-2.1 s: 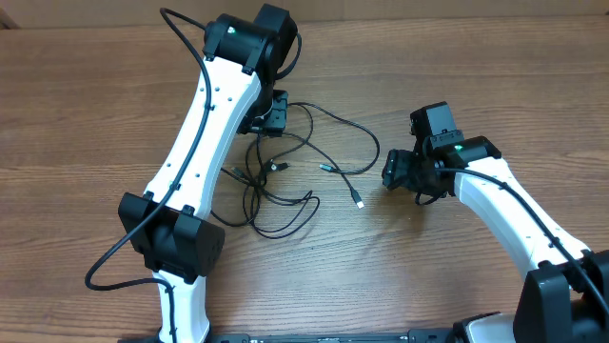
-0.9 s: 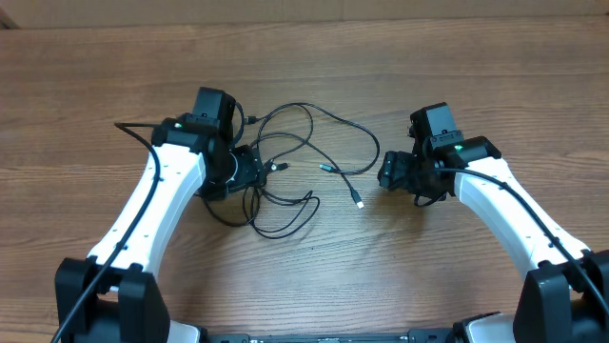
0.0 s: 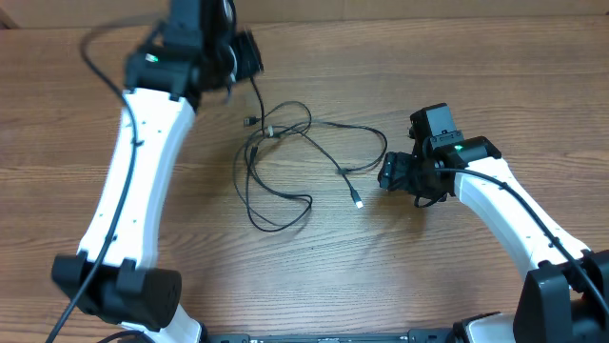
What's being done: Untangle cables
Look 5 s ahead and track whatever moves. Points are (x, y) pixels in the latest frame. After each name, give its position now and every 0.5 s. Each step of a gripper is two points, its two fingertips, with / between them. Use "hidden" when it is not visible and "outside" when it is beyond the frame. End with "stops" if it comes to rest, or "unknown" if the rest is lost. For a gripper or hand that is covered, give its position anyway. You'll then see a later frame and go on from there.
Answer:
long black cable with silver plugs: (293, 133) (255, 102) (224, 87) (147, 95) (152, 130) (143, 128) (133, 119) (126, 112) stops
thin black cable with white tag: (272, 164) (262, 162) (257, 162) stops
black USB cable: (291, 179) (279, 182) (271, 184) (266, 186) stops
robot's left gripper: (253, 55)/(254, 55) outside outside outside (55, 51)/(55, 51) (73, 84)/(95, 62) (143, 102)/(172, 85) (128, 175)/(168, 150) (159, 167)/(185, 134) (194, 158)/(211, 130) (208, 145)/(208, 145)

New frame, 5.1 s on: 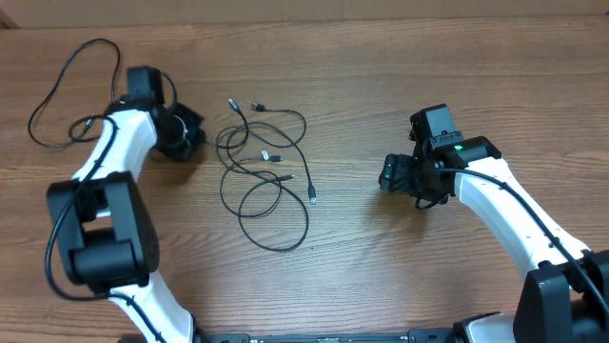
long black cable with silver plugs: (126, 111) (98, 95) (69, 108) (63, 129) (70, 146) (74, 156) (74, 156) (73, 154) (68, 145) (56, 134) (58, 156)
thin black cable with white tag: (259, 158) (250, 163) (245, 166) stops
black USB cable: (266, 186) (258, 185) (253, 184) stops
robot's left gripper: (204, 139)/(204, 139) (121, 82)/(121, 82) (76, 112)/(77, 111) outside/(3, 140) (45, 179)/(58, 160) (116, 233)/(132, 210) (109, 252)/(123, 224) (112, 264)/(121, 243) (90, 205)/(90, 205) (13, 194)/(10, 166) (46, 194)/(54, 145)

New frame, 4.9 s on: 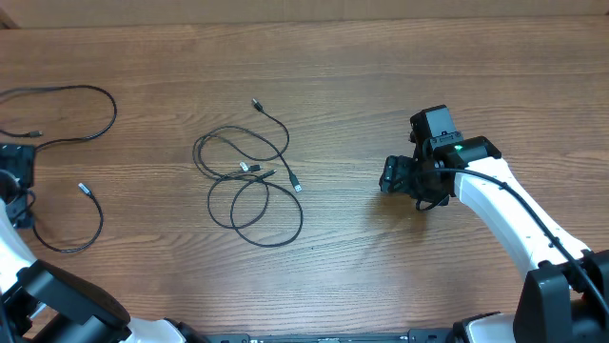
thin black cable with white tag: (245, 166) (245, 166) (245, 166) (245, 166) (245, 165) (241, 120) (152, 79) (79, 98) (52, 141) (64, 159) (76, 177)
robot's left gripper: (32, 207)/(34, 157) (137, 148)/(172, 118) (228, 150)/(271, 144) (251, 195)/(279, 194) (269, 198)/(269, 198) (244, 108)/(244, 108) (90, 1)/(90, 0) outside outside outside (60, 82)/(85, 56)

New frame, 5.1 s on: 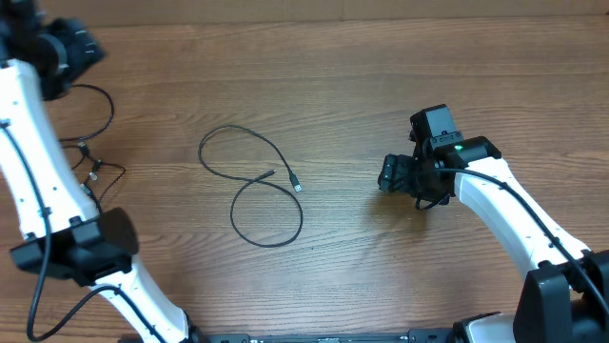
black USB cable: (253, 184) (253, 184) (253, 184) (253, 184) (253, 184) (253, 184) (253, 184) (250, 184) (246, 181) (238, 155) (188, 149)
robot's left gripper: (79, 77)/(110, 51) (205, 93)/(249, 88) (245, 141)/(288, 142) (199, 204)/(250, 208) (246, 168)/(291, 168) (271, 193)/(312, 204) (264, 206)/(297, 214) (260, 209)/(290, 213) (265, 218)/(276, 219) (246, 190)/(247, 190) (110, 126)/(111, 126)

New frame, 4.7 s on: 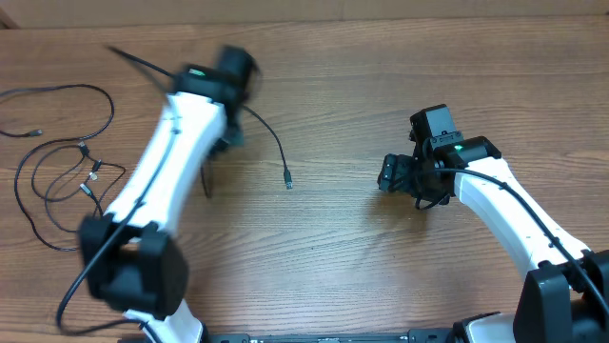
black USB cable: (234, 143) (148, 155) (90, 165) (75, 170) (80, 177) (98, 188) stops
robot's left gripper: (199, 146)/(199, 146) (41, 138)/(41, 138) outside outside outside outside (51, 115)/(85, 72) (184, 126)/(227, 110) (190, 168)/(239, 160) (185, 201)/(236, 194) (161, 198)/(218, 194)
robot's right gripper: (384, 183)/(422, 191) (384, 182)/(422, 190) (384, 183)/(422, 190) (384, 182)/(422, 190) (384, 182)/(422, 190) (384, 182)/(422, 190) (381, 181)/(424, 190) (377, 178)/(420, 187) (380, 152)/(426, 157) (396, 188)/(446, 192) (408, 195)/(459, 199)

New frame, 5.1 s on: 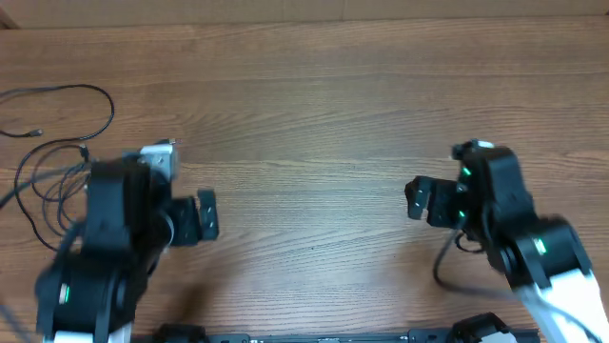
robot's right gripper: (412, 192)/(463, 197) (454, 171)/(513, 182) (454, 169)/(513, 180) (452, 178)/(510, 188) (477, 178)/(537, 193) (472, 181)/(530, 186) (468, 188)/(526, 187) (460, 181)/(515, 178) (449, 183)/(500, 182) (441, 191)/(490, 191) (432, 194)/(483, 188)

